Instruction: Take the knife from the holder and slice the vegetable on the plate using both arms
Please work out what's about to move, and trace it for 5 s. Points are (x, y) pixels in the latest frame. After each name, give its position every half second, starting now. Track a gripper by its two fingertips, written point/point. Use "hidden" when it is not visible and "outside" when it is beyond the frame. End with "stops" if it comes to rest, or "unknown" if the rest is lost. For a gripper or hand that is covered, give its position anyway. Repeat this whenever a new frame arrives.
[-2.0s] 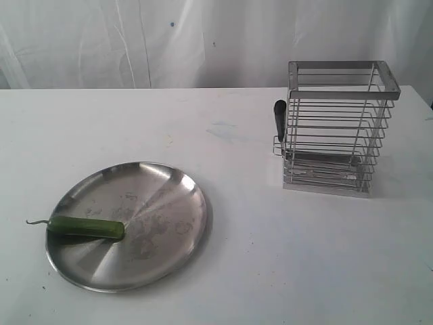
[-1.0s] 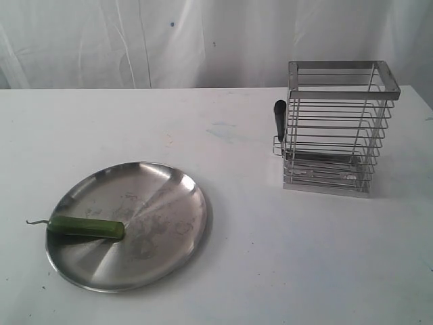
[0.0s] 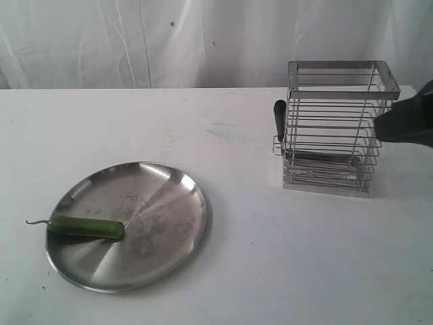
black knife: (281, 133) hidden hidden (281, 133) (281, 133) (281, 133) (281, 133) (284, 131) (290, 127) (298, 100) (246, 74)
metal wire holder rack: (335, 129) (335, 129) (335, 129) (335, 129) (335, 129) (335, 129) (335, 129) (337, 129) (342, 129) stops
right gripper: (377, 135)/(375, 122) (280, 173)/(275, 157) (222, 176)/(228, 161) (222, 128)/(261, 118) (245, 114)/(298, 105) (260, 111)/(313, 108) (259, 117)/(302, 115) (271, 116)/(291, 116) (282, 107)/(299, 107) (295, 77)/(314, 79) (256, 50)/(272, 53)

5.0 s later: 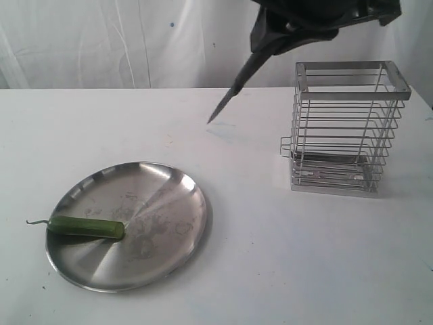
black knife: (246, 74) (169, 38) (165, 94) (160, 151) (161, 199) (183, 216) (186, 232) (190, 239) (197, 244) (204, 248) (210, 252)
right gripper: (256, 50)/(272, 53) (195, 14)/(203, 24) (189, 80)/(197, 81) (182, 146)/(190, 139) (180, 203)/(188, 190) (194, 221)/(202, 210) (187, 247)/(197, 238) (181, 260)/(196, 254) (174, 267)/(198, 263) (165, 273)/(199, 270) (155, 268)/(218, 263)

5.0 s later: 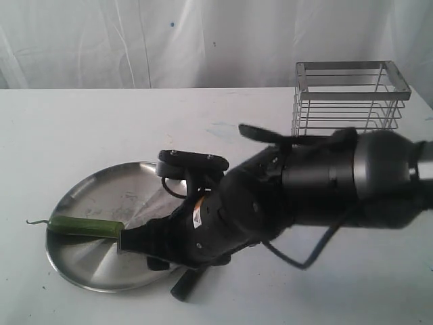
black knife: (210, 252) (210, 252) (206, 251) (189, 245) (172, 240) (162, 244) (163, 260) stops
right gripper: (155, 268)/(218, 263) (181, 267)/(225, 272) (176, 272)/(216, 278) (168, 269)/(201, 272) (161, 266)/(186, 266) (157, 270)/(177, 269) (158, 286)/(178, 284) (156, 286)/(180, 285) (162, 274)/(192, 273) (175, 274)/(200, 277) (187, 275)/(208, 281)

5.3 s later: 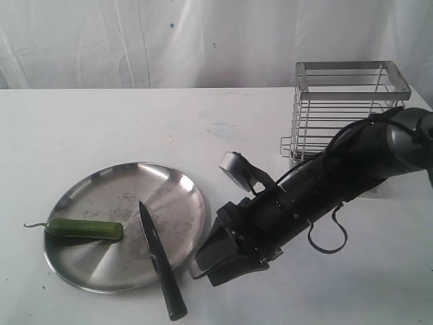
black knife: (162, 263) (162, 263) (162, 263) (162, 263) (162, 263) (157, 264) (140, 268) (124, 271) (121, 270) stops
right gripper: (194, 275)/(213, 283) (176, 289)/(200, 296) (169, 291)/(195, 297) (164, 287)/(189, 293) (157, 290)/(179, 298) (142, 297)/(171, 304) (140, 290)/(158, 297) (144, 280)/(150, 288) (161, 273)/(169, 280) (159, 272)/(173, 282) (127, 281)/(154, 298)

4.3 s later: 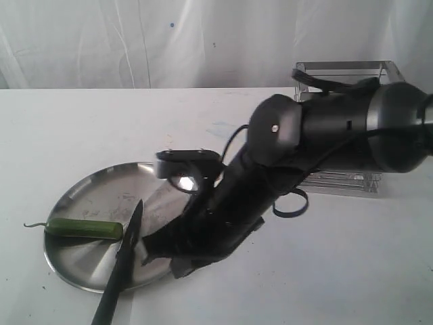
black knife: (120, 269) (120, 269) (120, 269) (120, 269) (119, 270) (119, 266) (127, 239) (161, 214) (183, 219) (175, 246) (166, 260)
right gripper: (172, 268)/(180, 276) (140, 277)/(162, 292) (108, 287)/(143, 308) (83, 295)/(129, 321) (85, 299)/(127, 322) (79, 303)/(110, 318) (103, 286)/(117, 294) (183, 274)/(201, 268) (230, 281)/(248, 271) (221, 305)/(238, 293) (206, 319)/(225, 307)

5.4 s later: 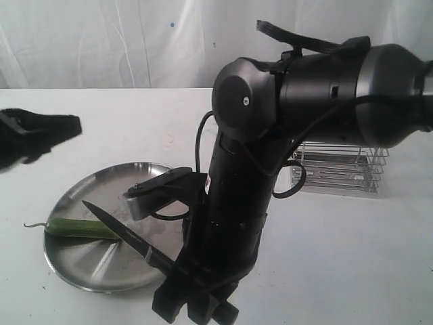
black knife: (160, 259) (145, 242) (139, 234) (189, 209) (217, 197) (208, 195) (201, 184) (198, 173) (189, 159) (194, 159) (202, 161)
right gripper: (198, 322)/(218, 310) (181, 309)/(199, 297) (171, 297)/(189, 284) (206, 259)/(223, 251) (233, 242)/(250, 233) (224, 241)/(241, 231) (216, 232)/(233, 222) (211, 221)/(228, 211) (204, 210)/(221, 201) (208, 209)/(224, 200) (215, 210)/(231, 201)
left gripper: (80, 130)/(78, 120) (112, 200)/(122, 172) (116, 177)/(121, 147) (78, 117)/(63, 88) (63, 162)/(37, 140) outside (86, 202)/(85, 196) (35, 173)/(36, 165) outside outside outside

